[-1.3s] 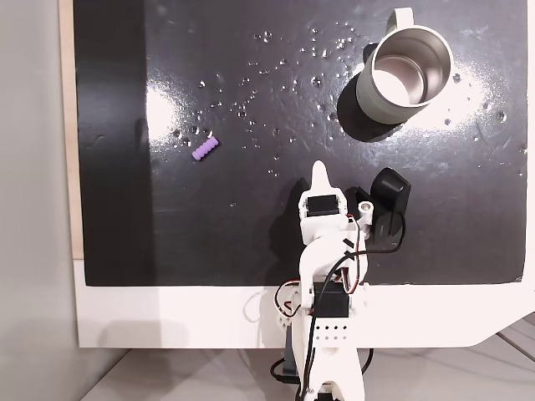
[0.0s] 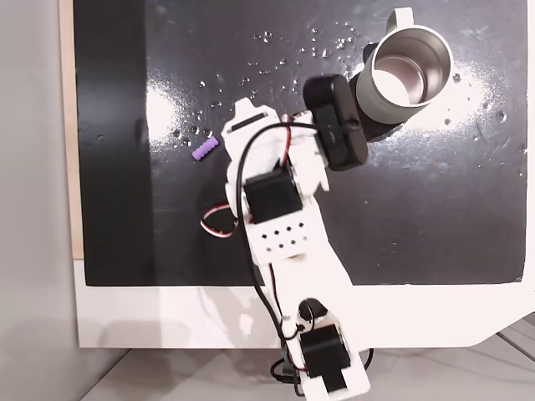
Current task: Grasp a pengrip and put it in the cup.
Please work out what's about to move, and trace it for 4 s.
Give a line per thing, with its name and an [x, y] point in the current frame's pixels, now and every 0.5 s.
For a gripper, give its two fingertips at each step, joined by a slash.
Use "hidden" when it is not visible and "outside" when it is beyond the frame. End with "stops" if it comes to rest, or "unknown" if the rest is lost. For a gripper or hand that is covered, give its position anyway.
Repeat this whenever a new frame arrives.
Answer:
gripper: [258, 138]/[246, 110] [221, 146]/[204, 110] [214, 153]/[199, 122] [210, 163]/[197, 140] [209, 162]/[209, 162] [214, 138]/[214, 138] [343, 109]/[343, 109] [412, 77]/[412, 77] [413, 63]/[418, 34]

